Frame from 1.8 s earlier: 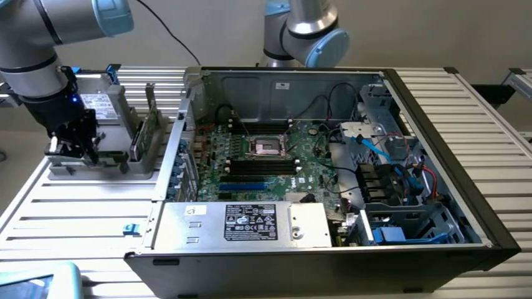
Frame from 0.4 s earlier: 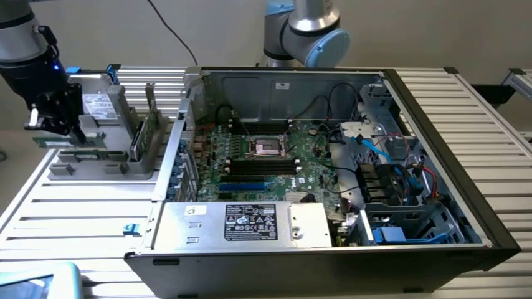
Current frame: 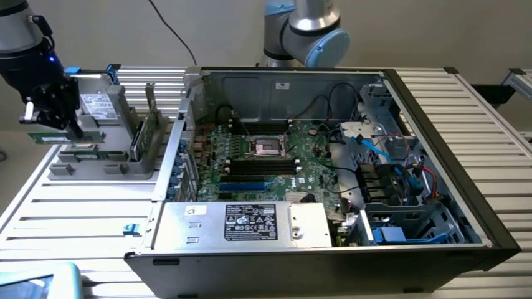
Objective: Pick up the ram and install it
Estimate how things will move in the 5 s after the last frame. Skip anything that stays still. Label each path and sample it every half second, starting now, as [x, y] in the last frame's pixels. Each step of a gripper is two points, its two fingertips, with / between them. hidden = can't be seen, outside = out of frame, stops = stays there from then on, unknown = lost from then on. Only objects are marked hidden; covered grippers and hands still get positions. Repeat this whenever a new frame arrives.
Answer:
green RAM stick: [66, 138] [62, 129] [61, 120] [61, 110] [60, 103] [59, 97] [63, 90] [70, 81] [77, 73] [86, 66] [100, 64]
gripper: [76, 135]/[74, 137] [71, 127]/[70, 129] [73, 118]/[72, 120] [72, 108]/[71, 110] [72, 100]/[71, 102] [71, 94]/[69, 96] [73, 87]/[72, 88] [80, 78]/[78, 79] [88, 69]/[87, 71] [100, 63]/[98, 64] [113, 58]/[111, 60]

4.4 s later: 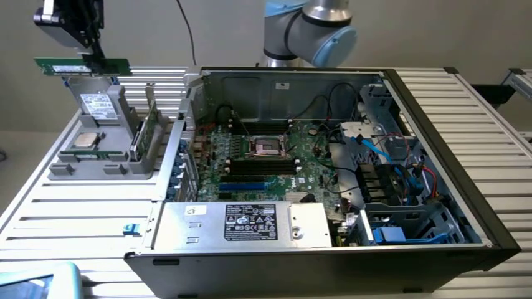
green RAM stick: [83, 66] [97, 64] [111, 62] [125, 59] [139, 57] [154, 56] [169, 56] [185, 57] [201, 57] [216, 58] [226, 58]
gripper: [97, 64]/[96, 65] [110, 59]/[109, 61] [123, 55]/[122, 57] [137, 53]/[136, 55] [152, 53]/[151, 55] [167, 53]/[167, 55] [183, 53]/[183, 55] [199, 53]/[199, 55] [215, 54]/[214, 55] [230, 54]/[230, 56] [240, 54]/[240, 56]

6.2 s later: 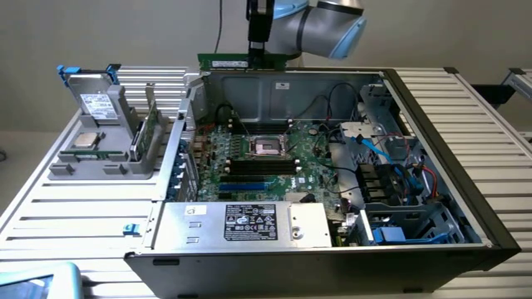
green RAM stick: [242, 61] [246, 62] [250, 62] [254, 63] [258, 63] [261, 64] [262, 64] [263, 65] [262, 66] stops
gripper: [255, 59]/[255, 60] [260, 60]/[261, 61] [264, 60]/[264, 62] [266, 60]/[267, 61] [270, 60]/[270, 61] [273, 61]/[273, 62] [274, 61]/[274, 62] [274, 61]/[274, 62] [274, 61]/[274, 62] [274, 62]/[274, 63] [273, 66]/[273, 67]

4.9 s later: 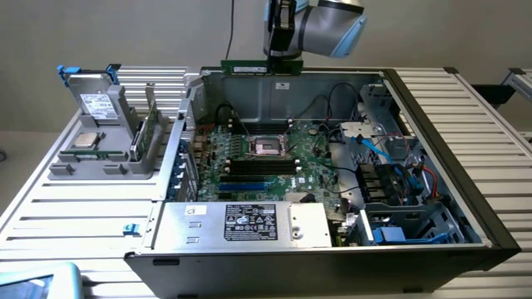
green RAM stick: [262, 68] [262, 72] [262, 77] [262, 81] [262, 87] [262, 92] [262, 96] [262, 100] [262, 105] [263, 108] [263, 112]
gripper: [273, 65]/[274, 66] [273, 69]/[273, 70] [273, 72]/[273, 74] [273, 78]/[273, 79] [273, 84]/[273, 85] [272, 89]/[273, 91] [272, 94]/[272, 95] [272, 98]/[272, 99] [273, 102]/[273, 103] [273, 106]/[274, 108] [274, 110]/[274, 111]

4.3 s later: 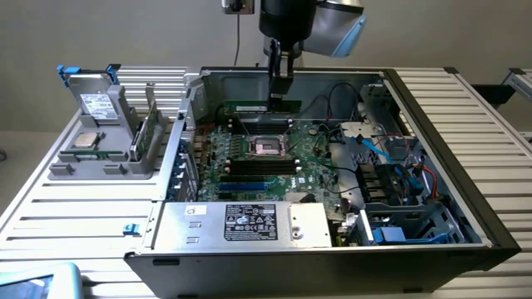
green RAM stick: [263, 107] [263, 111] [263, 114] [263, 117] [263, 121] [263, 124] [263, 128] [263, 132] [263, 135] [263, 139] [263, 141]
gripper: [273, 104]/[274, 106] [274, 108]/[274, 110] [274, 112]/[274, 113] [273, 116]/[274, 117] [273, 119]/[273, 121] [273, 120]/[273, 121] [273, 121]/[274, 123] [273, 126]/[273, 127] [273, 133]/[273, 135] [273, 137]/[273, 138] [273, 140]/[273, 142]

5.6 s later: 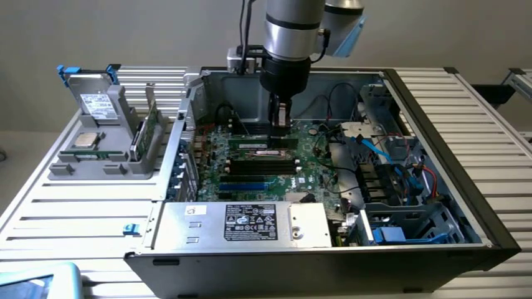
green RAM stick: [263, 145] [263, 145] [263, 146] [263, 146] [263, 147] [263, 150] [263, 152] [263, 154] stops
gripper: [273, 142]/[273, 144] [273, 143]/[273, 145] [273, 144]/[273, 145] [273, 144]/[273, 146] [272, 145]/[273, 147] [273, 148]/[273, 150] [273, 151]/[273, 153] [273, 153]/[273, 155] stops

